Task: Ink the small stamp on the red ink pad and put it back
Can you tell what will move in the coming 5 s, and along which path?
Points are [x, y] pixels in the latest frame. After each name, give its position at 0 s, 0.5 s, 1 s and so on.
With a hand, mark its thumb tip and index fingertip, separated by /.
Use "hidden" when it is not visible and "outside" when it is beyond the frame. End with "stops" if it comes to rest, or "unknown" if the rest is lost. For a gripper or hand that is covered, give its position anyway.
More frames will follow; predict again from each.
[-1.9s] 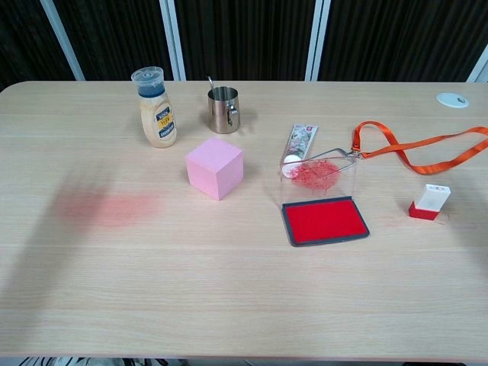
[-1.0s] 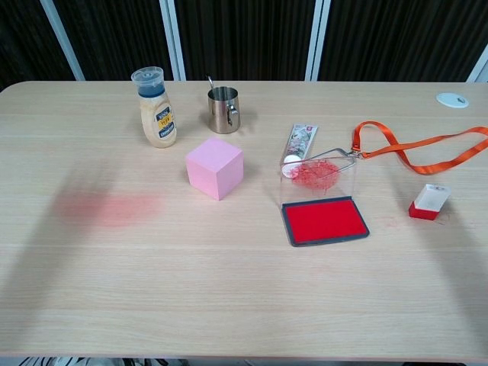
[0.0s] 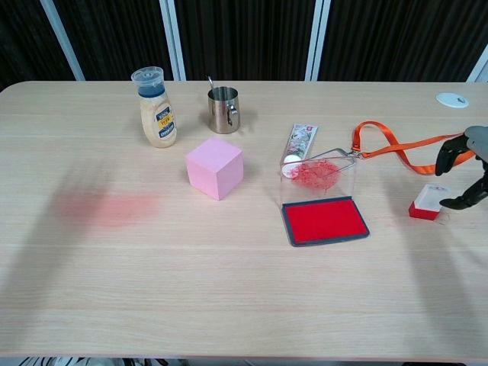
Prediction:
small white and red stamp: [429, 202] [429, 202] [429, 202] [428, 201] [429, 202] [427, 198] [424, 188] [399, 197] [360, 205] [340, 207] [330, 211]
five-fingered robot hand: [441, 203]/[438, 174] [428, 201]/[426, 181] [423, 204]/[422, 188] [420, 202]/[420, 190] [421, 203]/[420, 192] [417, 199]/[416, 188] [414, 189]/[411, 178] [392, 200]/[387, 188] [353, 208]/[348, 196] [331, 211]/[328, 198] [321, 215]/[318, 201]

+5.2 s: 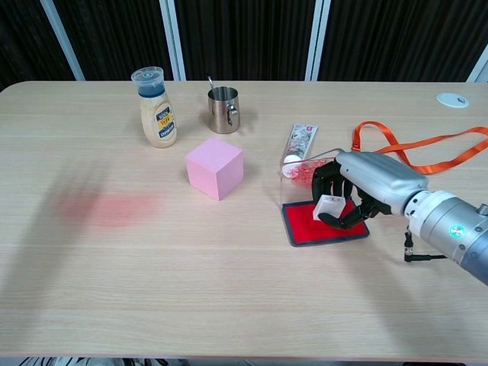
small white and red stamp: [328, 212] [326, 214] [326, 214] [329, 212] [330, 213] [337, 204] [374, 183] [435, 180] [434, 198] [424, 205] [421, 208]
five-fingered robot hand: [319, 217]/[316, 203] [317, 219]/[314, 205] [317, 218]/[314, 204] [320, 216]/[318, 203] [321, 217]/[319, 204] [328, 208]/[326, 195] [365, 186]/[362, 173] [425, 183]/[423, 171] [425, 199]/[423, 188] [415, 207]/[414, 196] [413, 210]/[412, 199]

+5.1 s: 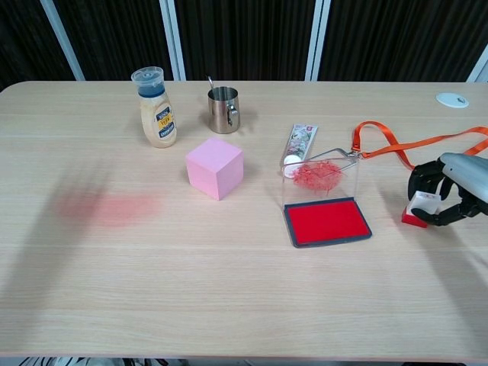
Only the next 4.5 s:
five-fingered robot hand: [413, 211]/[411, 200] [413, 211]/[412, 200] [414, 212]/[413, 200] [416, 212]/[414, 201] [419, 213]/[416, 201] [418, 213]/[415, 201] [420, 210]/[409, 194] [422, 212]/[404, 182] [427, 224]/[408, 156] [448, 210]/[422, 127]

